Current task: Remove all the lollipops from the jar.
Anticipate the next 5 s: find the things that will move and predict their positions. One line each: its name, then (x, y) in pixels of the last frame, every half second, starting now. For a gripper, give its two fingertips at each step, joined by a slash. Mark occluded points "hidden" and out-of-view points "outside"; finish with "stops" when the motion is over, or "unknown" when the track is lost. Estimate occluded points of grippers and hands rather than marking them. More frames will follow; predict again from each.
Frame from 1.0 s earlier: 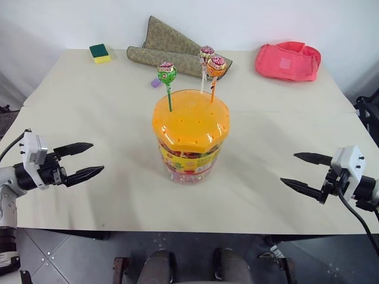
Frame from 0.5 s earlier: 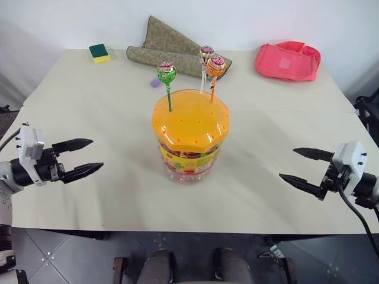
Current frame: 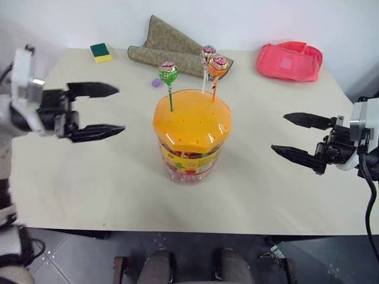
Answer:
green lollipop: (169, 83) (167, 83) (174, 78) (134, 96) (97, 134) (87, 160) (82, 162) (80, 163) stops
orange lollipop: (217, 76) (216, 76) (219, 74) (219, 75) (220, 76) (220, 75) (217, 75) (214, 75) (214, 75) (233, 45) (258, 8)
purple lollipop with white stick: (207, 65) (205, 64) (208, 63) (206, 64) (205, 64) (205, 63) (203, 62) stops
left gripper: (119, 91)/(126, 128) (181, 64)/(182, 99) (181, 73)/(183, 80) (139, 92)/(141, 97) (101, 131)/(103, 134) (96, 141)/(102, 147) (101, 104)/(117, 117) (113, 89)/(111, 122) (100, 105)/(98, 138) (106, 104)/(102, 139) (111, 101)/(107, 136)
right gripper: (283, 116)/(271, 146) (282, 114)/(268, 143) (294, 113)/(277, 143) (288, 117)/(274, 149) (272, 127)/(265, 163) (269, 122)/(262, 158) (284, 104)/(273, 140) (234, 73)/(226, 108) (208, 67)/(200, 102) (229, 38)/(224, 53) (256, 0)/(254, 4)

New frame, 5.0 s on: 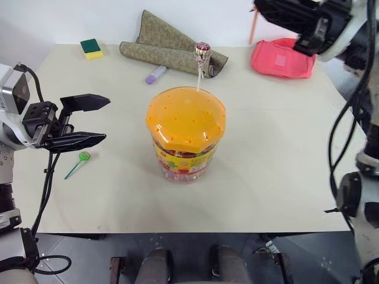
orange lollipop: (258, 8) (292, 134) (285, 153) (282, 150) stops
purple lollipop with white stick: (201, 62) (198, 62) (198, 62) (193, 61) (191, 61) (191, 61) (232, 50) (285, 37) (296, 82) (306, 127) (306, 145)
left gripper: (111, 101)/(107, 136) (105, 103)/(102, 135) (108, 108)/(104, 140) (106, 106)/(102, 138) (102, 104)/(98, 138) (98, 111)/(94, 147) (102, 109)/(97, 145) (107, 107)/(102, 143) (100, 114)/(99, 145) (93, 121)/(96, 147) (91, 124)/(97, 147)
right gripper: (256, 0)/(254, 4) (292, 131)/(288, 134) (281, 149)/(278, 151) (296, 104)/(277, 122) (206, 67)/(199, 94) (189, 54)/(182, 73) (228, 47)/(224, 55) (282, 35)/(278, 39) (301, 79)/(290, 83) (319, 122)/(302, 128) (326, 138)/(306, 146)

